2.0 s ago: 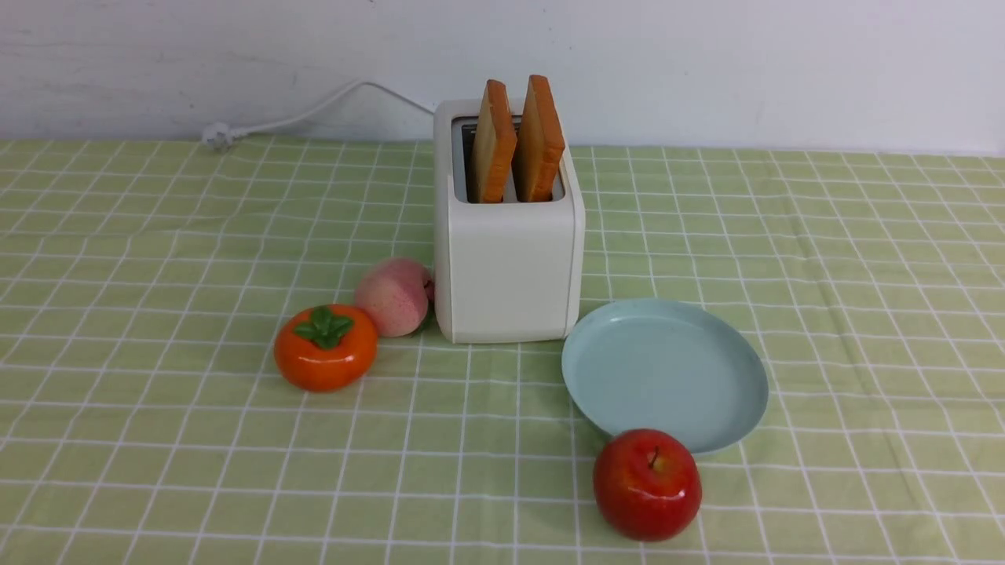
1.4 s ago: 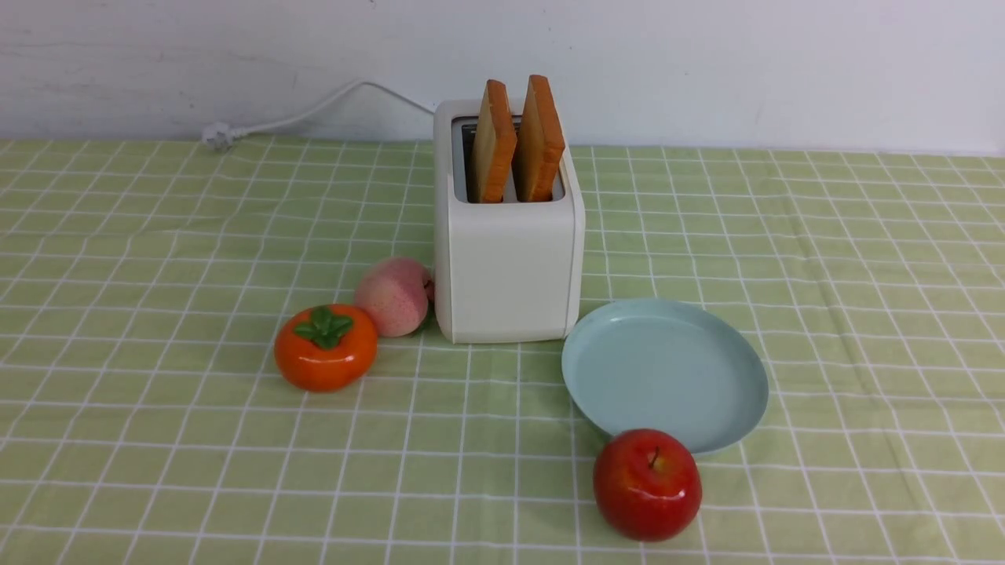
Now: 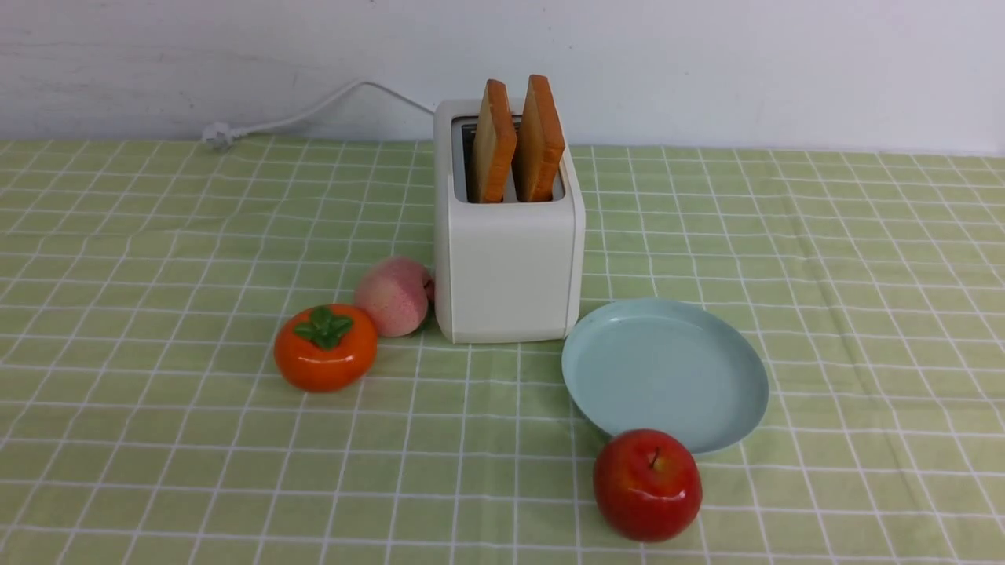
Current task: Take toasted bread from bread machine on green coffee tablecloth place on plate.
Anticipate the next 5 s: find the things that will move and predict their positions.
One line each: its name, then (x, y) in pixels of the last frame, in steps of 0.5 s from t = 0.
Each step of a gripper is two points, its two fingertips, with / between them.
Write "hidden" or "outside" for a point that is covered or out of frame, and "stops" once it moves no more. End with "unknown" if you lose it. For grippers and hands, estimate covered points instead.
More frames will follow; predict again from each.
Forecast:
toasted bread slice: (495, 149) (495, 149) (495, 149) (495, 149) (494, 149) (491, 149) (494, 148) (488, 124) (482, 79) (590, 206) (723, 321)
robot's left gripper: outside (210, 287)/(210, 287) (455, 200)/(465, 203) (465, 163)/(523, 177) (474, 139)/(528, 150) (473, 130)/(514, 140) (490, 134)/(529, 140) (496, 129)/(510, 132) outside (565, 153)/(581, 152) (694, 235)/(709, 236)

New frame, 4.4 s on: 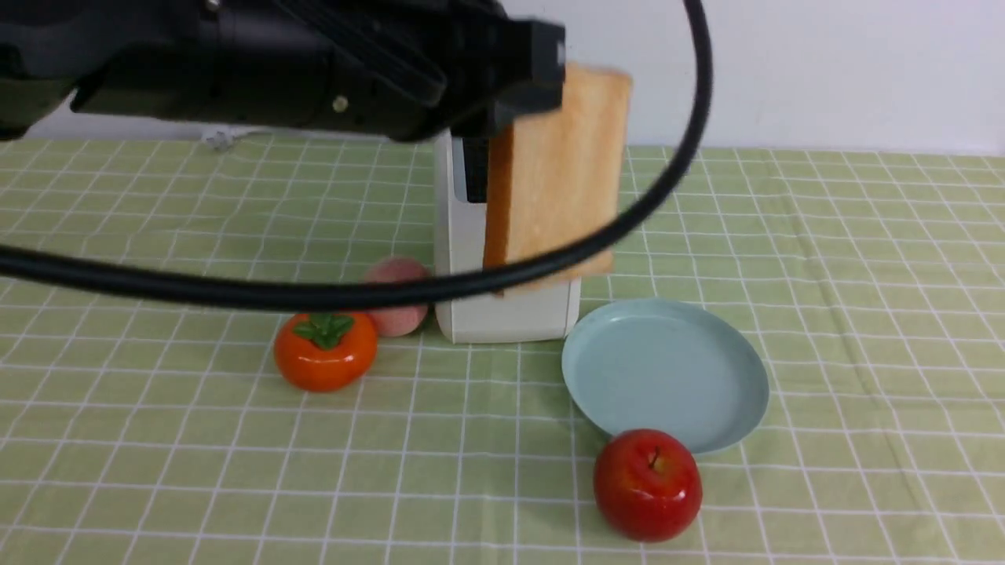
toasted bread slice: (556, 177) (726, 320) (713, 324) (707, 331) (705, 340) (702, 350) (680, 360) (652, 370) (630, 378) stops
robot's left gripper: (539, 100)/(556, 98) (715, 245)/(731, 246) (706, 239)/(721, 239) (689, 285)/(703, 286) (680, 285)/(698, 287) (696, 294)/(709, 295) (678, 296)/(704, 298) (657, 261)/(709, 266) (674, 149)/(722, 154) (538, 38)/(538, 38) (139, 240)/(139, 240)
robot's right gripper: outside outside outside outside outside outside outside outside outside outside (858, 352)/(862, 349)

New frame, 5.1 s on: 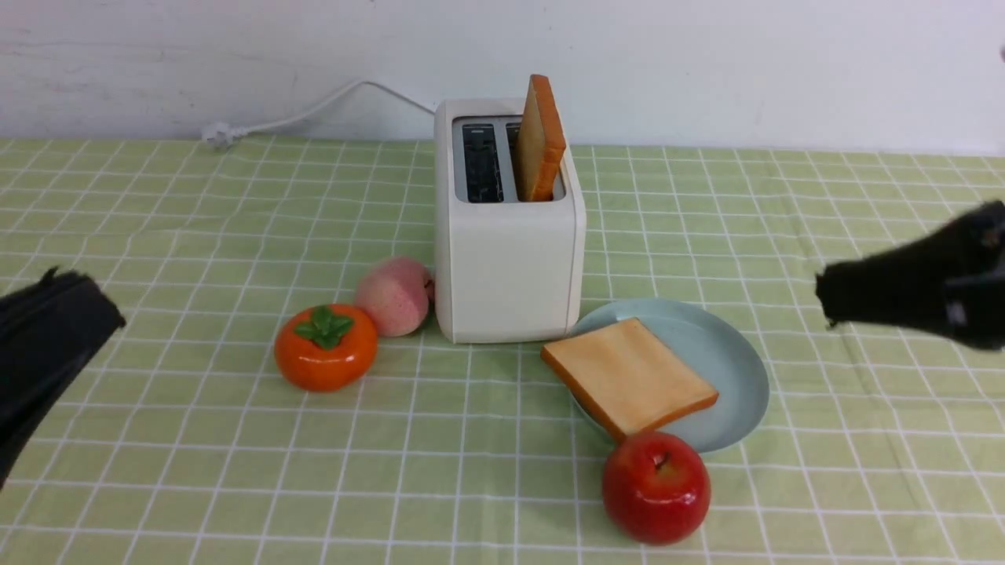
toasted bread slice: (540, 146) (540, 146) (540, 146) (535, 144) (533, 125) (678, 113) (720, 240) (673, 325) (666, 334) (684, 353) (687, 363)
robot's left gripper: (103, 290)/(103, 290) (133, 375)/(133, 375) (134, 376)/(134, 376) (134, 376)/(134, 376) (134, 376)/(135, 377) (133, 375)/(136, 377) (134, 376)/(136, 378) (144, 390)/(147, 392) (145, 391)/(148, 393) (145, 391)/(149, 395) (133, 383)/(138, 386)
robot's right gripper: (819, 296)/(822, 294) (604, 163)/(610, 161) (528, 137)/(592, 130) (532, 144)/(565, 142) (540, 129)/(553, 129) outside (802, 209)/(814, 212) (698, 281)/(707, 286) (698, 283)/(721, 296) (792, 209)/(830, 210) outside

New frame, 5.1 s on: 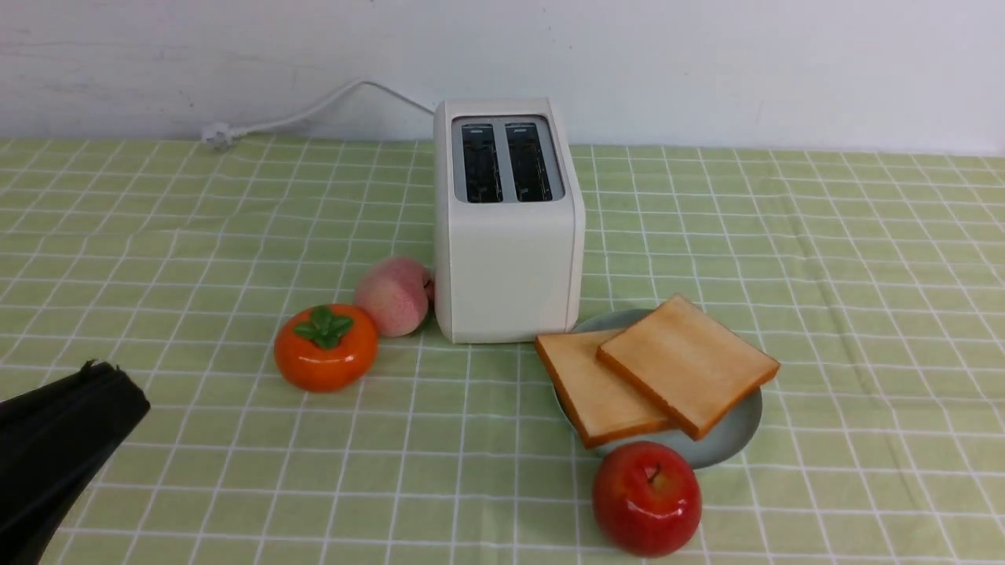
robot's left gripper: (127, 382)/(132, 385) (95, 375)/(100, 379) (94, 374)/(100, 379) (93, 374)/(100, 379) (91, 373)/(100, 379) (90, 373)/(100, 380) (90, 372)/(102, 380) (148, 427)/(148, 427) (194, 498)/(194, 498) (110, 474)/(110, 474) outside

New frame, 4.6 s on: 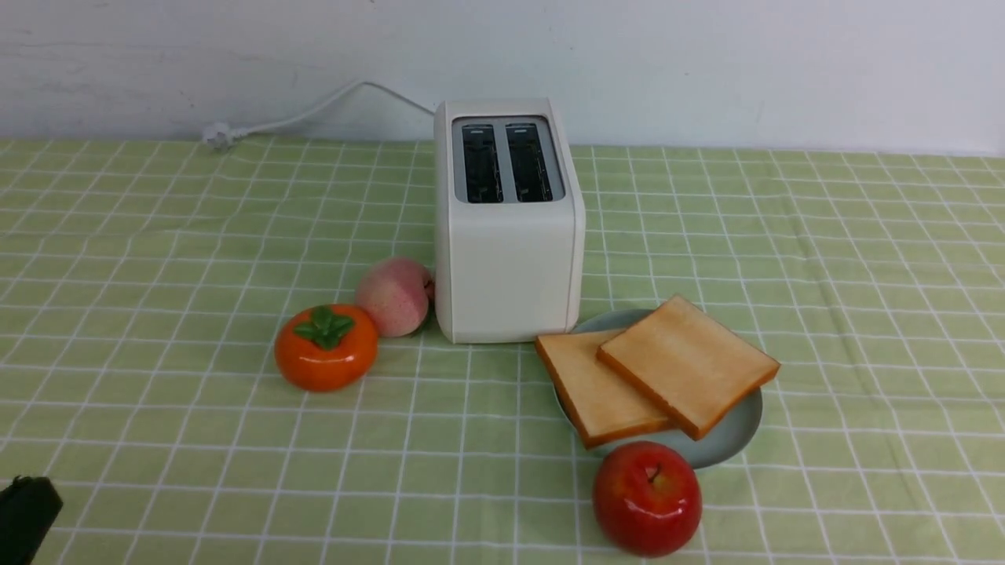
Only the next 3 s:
robot's left gripper: (52, 496)/(52, 496) outside stops

